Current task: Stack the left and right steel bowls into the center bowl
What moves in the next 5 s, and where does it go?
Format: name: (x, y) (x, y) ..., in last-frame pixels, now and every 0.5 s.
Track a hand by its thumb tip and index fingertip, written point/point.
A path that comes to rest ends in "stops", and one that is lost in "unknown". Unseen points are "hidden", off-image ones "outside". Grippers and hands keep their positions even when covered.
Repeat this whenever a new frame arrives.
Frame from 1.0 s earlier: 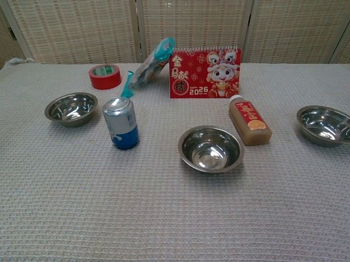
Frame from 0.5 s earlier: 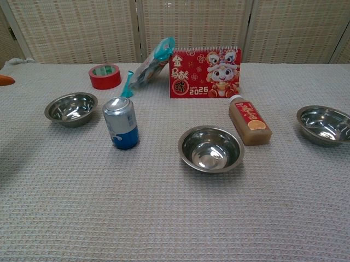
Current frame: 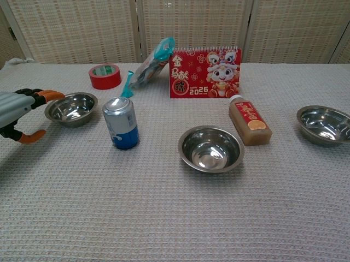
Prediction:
steel bowl: (72, 110) (72, 109) (70, 88) (94, 71) (148, 83) (191, 116) (213, 147) stops
left robot hand: (45, 132)/(65, 96) (62, 121)/(64, 117) (60, 98)/(60, 95) (83, 85)/(82, 81) (132, 98)/(132, 94) (174, 131)/(175, 127) (192, 150)/(221, 108) (133, 134)/(162, 83) (0, 112)/(13, 69) outside outside
right robot hand: outside outside outside outside outside outside outside outside outside (330, 142)/(318, 120) (337, 147)/(337, 139)

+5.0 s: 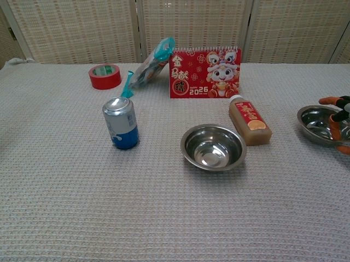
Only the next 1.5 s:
steel bowl: (328, 126) (316, 98) (231, 108) (213, 147)
right robot hand: (337, 147)/(337, 139) (322, 124)/(326, 118) (245, 135)/(247, 128) (271, 153)/(232, 96)

